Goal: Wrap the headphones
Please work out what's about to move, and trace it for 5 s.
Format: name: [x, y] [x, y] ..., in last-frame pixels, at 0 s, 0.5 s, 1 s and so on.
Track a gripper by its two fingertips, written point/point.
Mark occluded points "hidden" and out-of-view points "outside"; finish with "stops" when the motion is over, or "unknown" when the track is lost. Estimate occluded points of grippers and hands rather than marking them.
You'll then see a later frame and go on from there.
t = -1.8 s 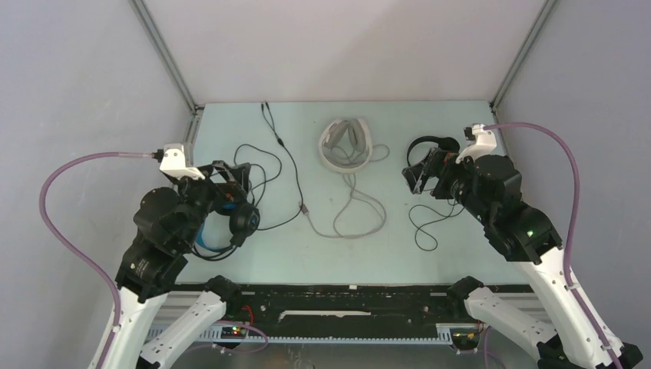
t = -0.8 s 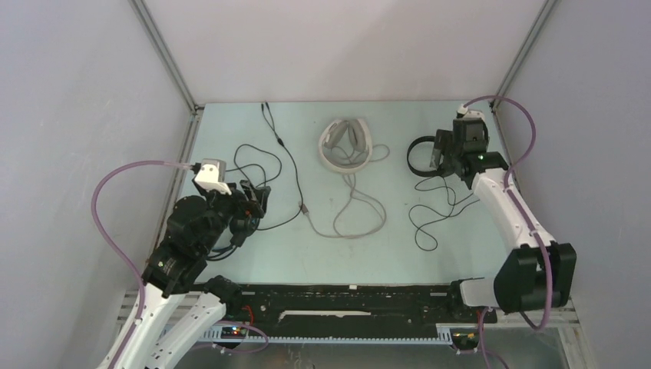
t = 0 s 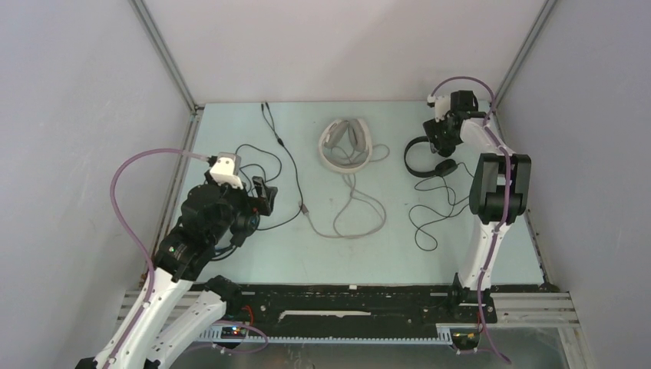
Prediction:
black wired headphones: [431, 157] [423, 160] [423, 160] [422, 160] [421, 157] [415, 149] [383, 175] [358, 199] [346, 209] [335, 210] [332, 212]
robot's left gripper: [246, 183]/[276, 187] [248, 183]/[277, 188] [247, 183]/[277, 188] [248, 183]/[278, 188] [248, 183]/[278, 188] [248, 182]/[278, 187] [247, 182]/[277, 189] [267, 163]/[292, 186] [290, 165]/[310, 197] [298, 167]/[317, 197] [299, 171]/[313, 191]
robot's right gripper: [432, 150]/[449, 144] [425, 165]/[438, 150] [408, 162]/[416, 146] [406, 179]/[413, 164] [408, 176]/[410, 172] [397, 153]/[397, 153] [355, 177]/[355, 177] [340, 201]/[340, 201] [333, 202]/[333, 202] [322, 196]/[322, 196] [318, 197]/[318, 197]

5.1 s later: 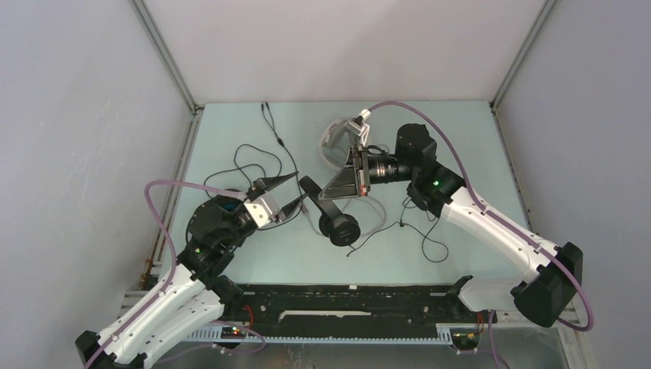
black wired headphones: [332, 212] [333, 212] [327, 209] [302, 174] [293, 160] [298, 156] [297, 151] [300, 161] [323, 205] [326, 229] [314, 225]
robot's left gripper: [302, 174]/[312, 190] [310, 178]/[315, 186] [305, 175]/[305, 175] [268, 152]/[268, 152] [262, 144]/[262, 144] [269, 150]/[269, 150] [266, 143]/[266, 143] [272, 149]/[272, 149] [309, 185]/[309, 185] [315, 207]/[315, 207] [297, 206]/[297, 206]
robot's right gripper: [318, 197]/[318, 197] [319, 199]/[319, 199] [339, 179]/[341, 179] [360, 181]/[371, 162] [348, 208]/[356, 182] [341, 216]/[345, 192] [344, 218]/[347, 202] [350, 204]/[350, 204] [345, 187]/[345, 187] [348, 172]/[348, 172] [350, 165]/[350, 165]

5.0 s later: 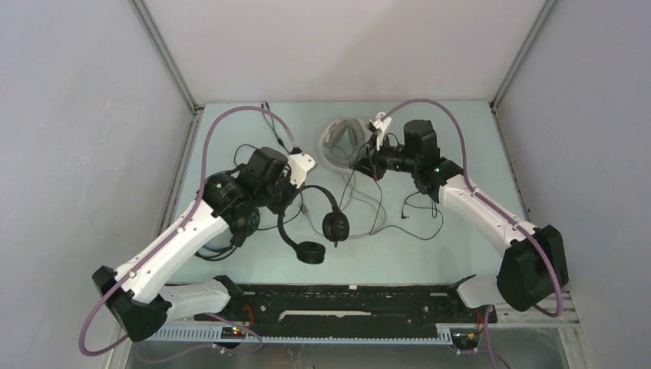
black wired headphones: [313, 224] [304, 207] [296, 185] [298, 164] [300, 156] [298, 152] [299, 155] [296, 149] [297, 149] [284, 132] [286, 141]
robot's left gripper: [292, 201]/[292, 201] [278, 188]/[278, 188] [268, 180]/[268, 180] [269, 164]/[269, 164] [274, 159]/[274, 159] [272, 155]/[272, 155] [275, 156]/[275, 156] [274, 158]/[274, 158] [275, 157]/[275, 157] [257, 139]/[257, 139] [247, 141]/[247, 141]
robot's right gripper: [349, 166]/[349, 166] [325, 196]/[325, 196] [302, 207]/[302, 207] [305, 214]/[305, 213] [320, 218]/[320, 217] [320, 214]/[320, 214] [316, 216]/[319, 208] [308, 234]/[312, 218] [310, 220]/[311, 218] [326, 206]/[326, 206] [337, 199]/[337, 199]

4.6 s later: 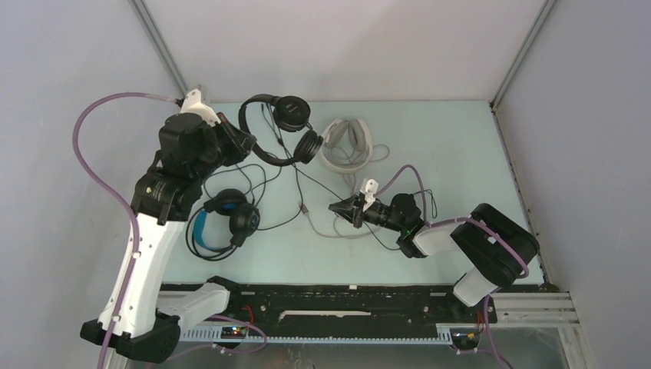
black wired headphones: [282, 130] [288, 146] [295, 172] [301, 194] [302, 191] [302, 186] [301, 184] [304, 181] [307, 178] [303, 167] [299, 157]
robot's left gripper: [254, 137]/[254, 137] [251, 143]/[251, 143] [270, 163]/[270, 163] [281, 169]/[281, 169] [280, 164]/[280, 164] [276, 160]/[276, 160] [275, 163]/[275, 163] [280, 165]/[280, 165] [279, 166]/[279, 166] [273, 165]/[273, 165] [270, 161]/[270, 161]
robot's right gripper: [329, 205]/[329, 205] [340, 196]/[340, 196] [342, 180]/[342, 180] [343, 189]/[343, 189] [338, 191]/[338, 191] [326, 183]/[326, 183] [313, 176]/[313, 176] [305, 164]/[305, 164] [302, 173]/[302, 173] [298, 181]/[299, 181] [309, 191]/[310, 190]

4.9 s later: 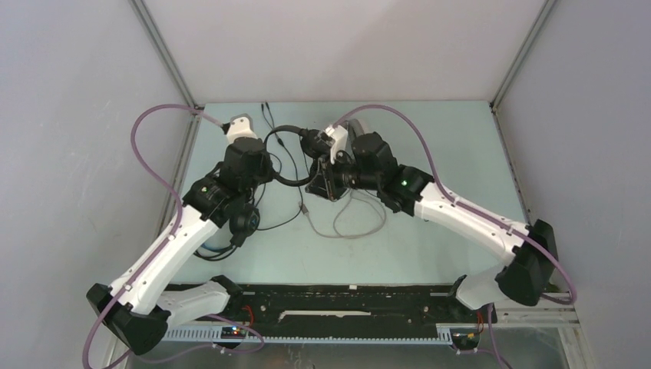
black wired headphones: [299, 157] [300, 154] [302, 151] [305, 150] [306, 144] [294, 139] [294, 143] [293, 144] [293, 144] [284, 137] [285, 152]
robot's left gripper: [270, 161]/[270, 161] [273, 161]/[273, 161] [278, 160]/[278, 160] [282, 159]/[282, 159] [287, 152]/[287, 152] [275, 148]/[275, 148] [270, 152]/[270, 152] [273, 153]/[273, 153] [271, 152]/[271, 152] [258, 145]/[258, 145] [253, 151]/[253, 151]
robot's right gripper: [306, 189]/[307, 188] [317, 199]/[320, 194] [322, 207]/[326, 196] [321, 200]/[325, 189] [323, 194]/[323, 194] [329, 188]/[329, 188] [342, 178]/[342, 178] [332, 196]/[335, 189] [337, 197]/[337, 197] [345, 193]/[345, 193] [354, 185]/[354, 185]

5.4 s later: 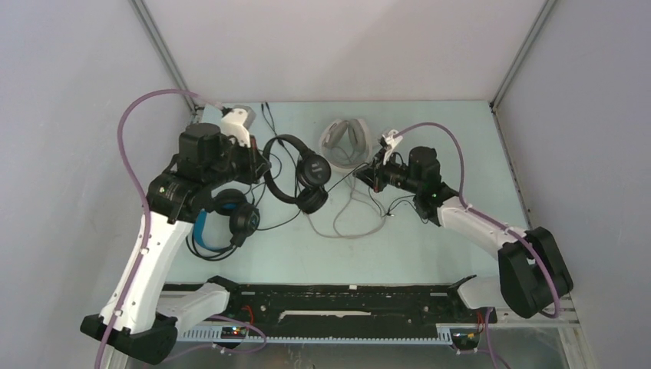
black wired headphones: [297, 173] [306, 195] [303, 194] [300, 189] [301, 183] [305, 171] [302, 161] [296, 148] stops
robot's left gripper: [271, 164]/[271, 164] [283, 174]/[283, 174] [280, 168]/[280, 168] [273, 165]/[273, 165] [273, 166]/[273, 166] [277, 164]/[277, 164] [269, 160]/[269, 160] [267, 155]/[267, 155] [273, 155]/[273, 155] stops
robot's right gripper: [353, 173]/[353, 173] [350, 181]/[350, 181] [340, 184]/[340, 184] [325, 186]/[325, 186] [308, 181]/[308, 181] [302, 193]/[303, 192] [306, 191]/[307, 190] [304, 195]/[304, 195] [300, 196]/[300, 196] [307, 200]/[308, 198] [314, 212]/[316, 207]

